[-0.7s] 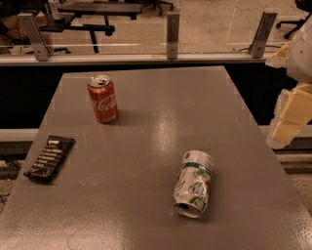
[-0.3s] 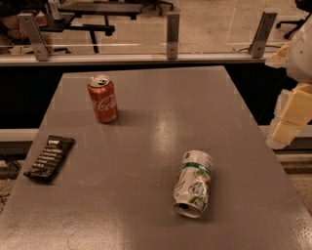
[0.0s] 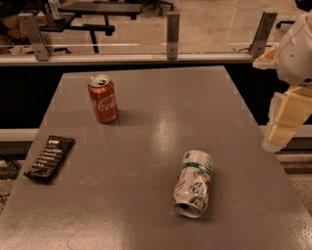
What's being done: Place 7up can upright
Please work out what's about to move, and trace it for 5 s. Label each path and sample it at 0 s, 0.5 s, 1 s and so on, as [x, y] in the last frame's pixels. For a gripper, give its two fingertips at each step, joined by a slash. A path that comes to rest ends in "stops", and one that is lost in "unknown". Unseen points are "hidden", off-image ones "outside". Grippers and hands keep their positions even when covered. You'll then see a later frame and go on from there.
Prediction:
white and green 7up can: [193, 184] [193, 184] [193, 184] [193, 184] [193, 184] [193, 184] [193, 184] [193, 183] [190, 175] [185, 162] [175, 148]
robot gripper: [253, 65]/[268, 149] [218, 81]/[256, 165] [190, 103]/[249, 183] [169, 127]/[245, 200] [155, 151]/[244, 213] [150, 162]/[241, 217] [145, 172]/[237, 220] [162, 187]/[210, 212] [164, 177]/[199, 201] [159, 158]/[190, 188] [151, 136]/[175, 172]

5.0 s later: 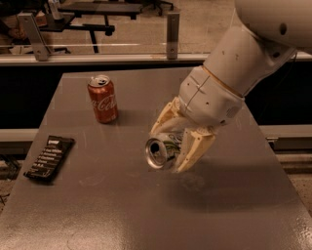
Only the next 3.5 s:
white and green 7up can: [175, 148] [168, 140] [166, 134] [167, 130] [171, 128] [173, 127] [175, 127] [177, 131]
robot gripper: [151, 136]/[175, 172] [147, 124]/[162, 160] [151, 114]/[157, 149] [159, 106]/[157, 140] [166, 104]/[162, 136] [173, 102]/[166, 133] [177, 103]/[171, 134] [175, 106]/[174, 139]

